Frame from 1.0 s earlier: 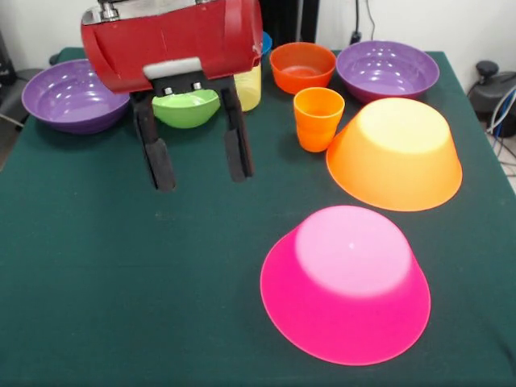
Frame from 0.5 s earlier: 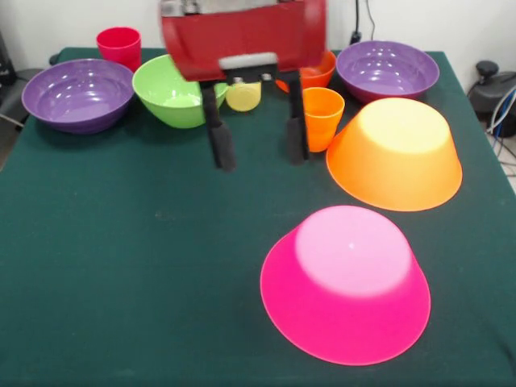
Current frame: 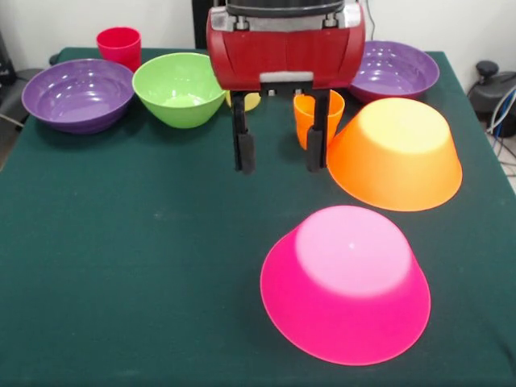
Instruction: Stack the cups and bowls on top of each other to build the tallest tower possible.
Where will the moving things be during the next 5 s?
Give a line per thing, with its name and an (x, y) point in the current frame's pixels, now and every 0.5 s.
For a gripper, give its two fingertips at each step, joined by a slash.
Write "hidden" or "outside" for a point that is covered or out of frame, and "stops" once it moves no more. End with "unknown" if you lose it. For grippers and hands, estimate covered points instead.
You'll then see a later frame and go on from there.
large pink bowl: (346, 285) (346, 285) (346, 285) (346, 285) (346, 285) (346, 285) (346, 285) (346, 285) (327, 252) (288, 201) (268, 176)
gripper: (314, 167)/(262, 169) (274, 177)/(226, 175) (277, 189)/(232, 186) (358, 195)/(314, 195) (437, 199)/(393, 201) (494, 250)/(449, 254) (486, 291)/(444, 293) (447, 329)/(407, 329) (412, 309)/(374, 306) (365, 259)/(333, 253) (337, 242)/(308, 235)

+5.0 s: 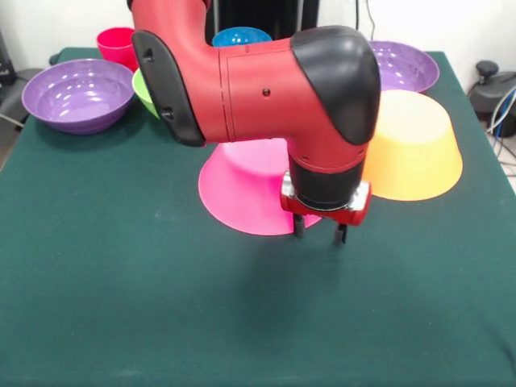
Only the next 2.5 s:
gripper: (339, 243)/(309, 236) (326, 239)/(296, 231) (328, 254)/(292, 246) (299, 261)/(253, 249) (167, 260)/(124, 246) (47, 242)/(11, 227)

